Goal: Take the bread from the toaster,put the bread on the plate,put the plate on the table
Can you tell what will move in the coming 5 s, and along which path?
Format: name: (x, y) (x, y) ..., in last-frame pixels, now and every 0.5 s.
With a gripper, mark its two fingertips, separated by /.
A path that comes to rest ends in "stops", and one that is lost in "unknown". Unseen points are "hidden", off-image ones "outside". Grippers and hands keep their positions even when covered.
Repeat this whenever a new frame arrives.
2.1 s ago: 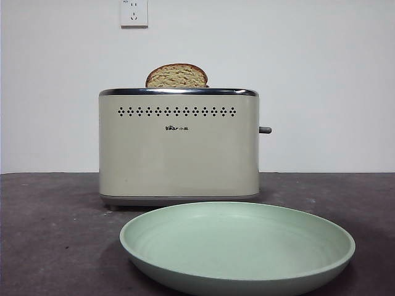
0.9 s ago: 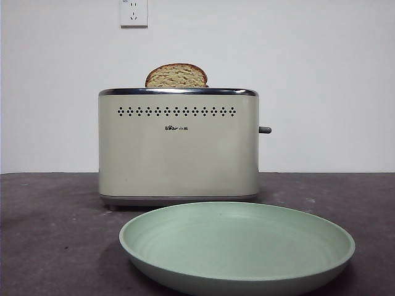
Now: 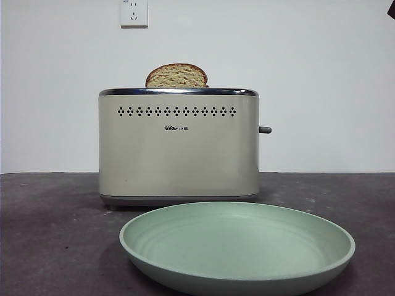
slice of bread: (178, 101) (178, 101) (178, 101) (178, 101) (178, 101) (178, 101) (178, 100) (177, 98) (176, 82) (165, 37) (124, 5)
left gripper: outside outside outside outside (109, 1)/(136, 0) (146, 46)/(172, 33) (157, 70)/(181, 64) (167, 73)/(175, 72) (164, 57)/(169, 57) (162, 33)/(167, 33) outside
right gripper: (391, 16)/(394, 37) (382, 18)/(394, 39) (372, 34)/(394, 55) (362, 50)/(394, 71) (362, 51)/(394, 71) (362, 51)/(394, 71) (362, 51)/(394, 71) (364, 51)/(394, 72) (363, 51)/(394, 72) (360, 51)/(394, 71) (345, 70)/(382, 92)

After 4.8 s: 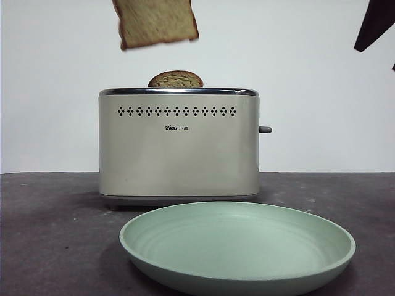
slice of bread: (154, 9) (90, 0) hidden hidden hidden hidden hidden (227, 60) (226, 67) (234, 89) (224, 136)
light green plate: (237, 248) (237, 248) (237, 248) (237, 248) (235, 248) (222, 250) (224, 148) (229, 97) (232, 93) (234, 98) (223, 145)
left gripper: outside outside outside outside outside outside outside (195, 20)/(204, 14) (184, 36)/(207, 7) (172, 38)/(181, 33) outside
right gripper: (357, 50)/(394, 70) (330, 96)/(368, 120) (306, 159)/(342, 177) (291, 208)/(323, 219) (294, 228)/(315, 230) (293, 228)/(303, 229) (298, 141)/(308, 144) (306, 93)/(315, 96) (310, 86)/(319, 89) (309, 88)/(319, 92) (296, 132)/(305, 134)

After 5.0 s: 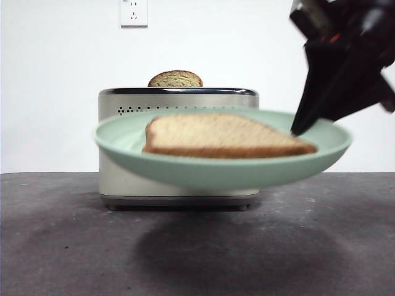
slice of bread: (223, 138) (198, 200) (196, 232) (194, 240) stops
light green plate: (223, 147) (197, 204) (194, 236) (194, 245) stops
right gripper: (295, 134)/(304, 136) (270, 186)/(279, 188) (269, 218)/(278, 219) (259, 202)/(280, 216) (281, 33)/(297, 53) outside outside outside outside outside outside

